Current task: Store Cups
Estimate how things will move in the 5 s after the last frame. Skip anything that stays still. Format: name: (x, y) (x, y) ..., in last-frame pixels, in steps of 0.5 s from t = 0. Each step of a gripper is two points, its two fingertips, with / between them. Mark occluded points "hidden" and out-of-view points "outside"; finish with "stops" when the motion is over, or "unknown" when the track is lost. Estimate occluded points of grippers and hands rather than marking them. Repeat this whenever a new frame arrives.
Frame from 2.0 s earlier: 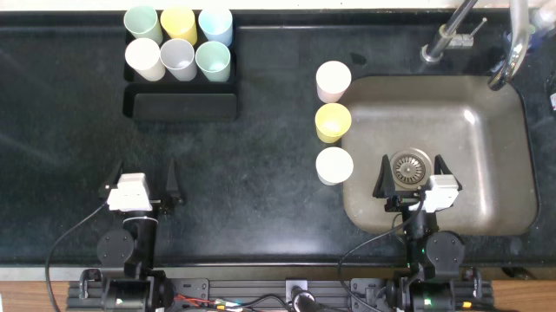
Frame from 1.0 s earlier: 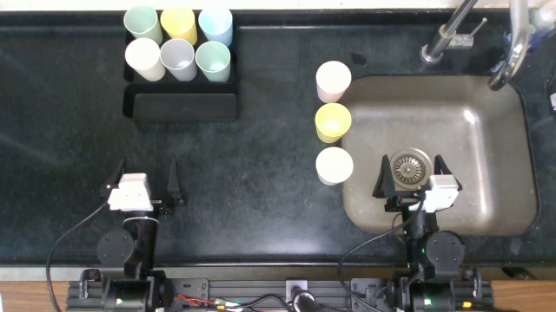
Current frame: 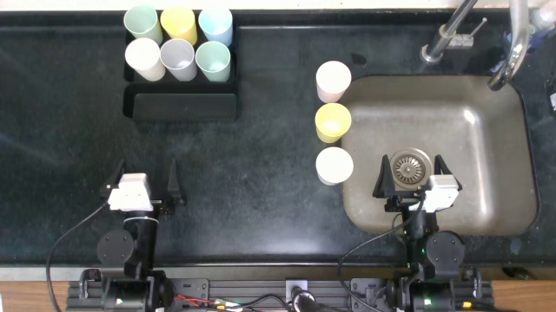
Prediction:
pink cup: (333, 81) (333, 81) (333, 81) (333, 81) (333, 81) (333, 81) (333, 81) (333, 81) (333, 81) (327, 71) (250, 68)
robot's left gripper: (125, 162)/(172, 161) (125, 162)/(172, 161) (125, 162)/(172, 161) (137, 142)/(181, 139) (246, 52)/(292, 62) (297, 60)/(338, 72) (296, 62)/(336, 72) (294, 62)/(333, 68) (292, 65)/(323, 68) (314, 65)/(314, 65) (223, 64)/(224, 64)

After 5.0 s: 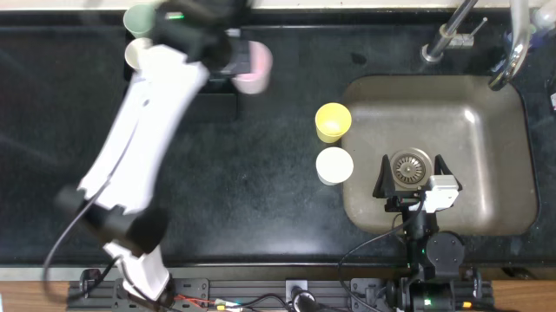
pink cup: (250, 68) (154, 94) (126, 96) (129, 90) (139, 90) stops
robot's left gripper: (223, 64)/(224, 64) (123, 104)/(123, 104) (105, 111)/(105, 111) (112, 101)/(112, 101) (125, 101)/(125, 101) (123, 101)/(123, 101) (122, 108)/(128, 99) (111, 120)/(135, 86) (97, 106)/(125, 68) (242, 86)/(286, 82) (282, 115)/(324, 118)

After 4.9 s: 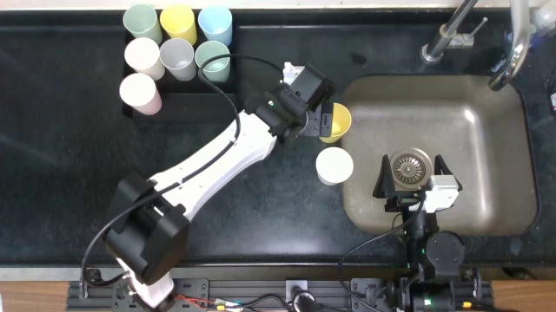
yellow cup: (333, 122) (333, 122) (328, 121) (317, 122) (285, 116) (241, 106) (197, 95) (178, 91) stops
robot's left gripper: (281, 114)/(323, 117) (283, 120)/(324, 123) (302, 118)/(314, 119) (313, 115)/(313, 115) (195, 107)/(195, 107) (134, 94)/(134, 94) (163, 98)/(163, 98) (156, 99)/(156, 99) (156, 101)/(156, 101) (159, 98)/(159, 98) (161, 102)/(165, 97)

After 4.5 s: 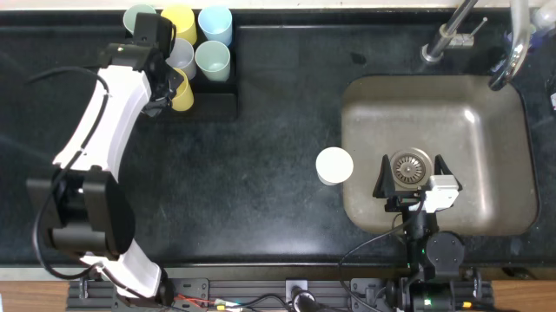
robot's left gripper: (159, 98)/(159, 98) (161, 102)/(165, 97) (148, 116)/(176, 87) (126, 85)/(163, 52) (133, 133)/(176, 124) (135, 151)/(179, 149) (126, 151)/(175, 154) (141, 160)/(186, 164) stops

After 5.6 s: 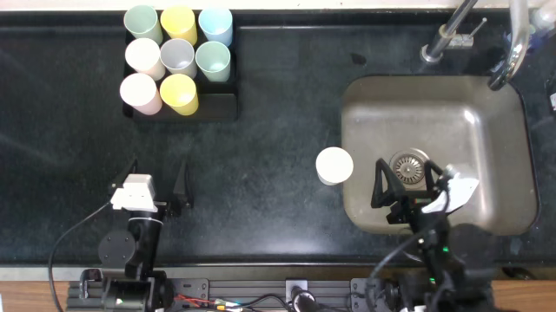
white cup: (334, 166) (334, 166) (334, 166) (334, 166) (334, 166) (334, 166) (326, 157) (282, 113) (239, 68) (225, 78) (212, 88)
robot's right gripper: (380, 162)/(425, 161) (347, 157)/(397, 165) (342, 141)/(390, 150) (336, 148)/(380, 155) (336, 162)/(376, 168) (343, 168)/(378, 174) (357, 163)/(358, 163) (323, 148)/(323, 148) (260, 67)/(260, 67) (232, 80)/(232, 80) (232, 84)/(233, 84)

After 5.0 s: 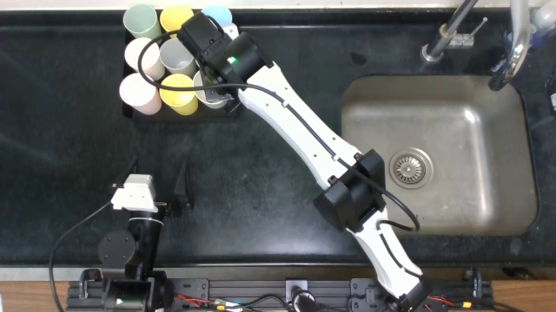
white cup: (212, 88) (215, 91) (217, 96) stops
robot's right gripper: (232, 84)/(233, 84) (234, 87)/(234, 87) (236, 92)/(236, 92) (236, 92)/(236, 92) (235, 93)/(238, 92) (218, 97)/(253, 89) (225, 93)/(268, 84) (279, 39)/(333, 43) (363, 55)/(409, 75) (400, 117)/(438, 140) (423, 138)/(456, 159)

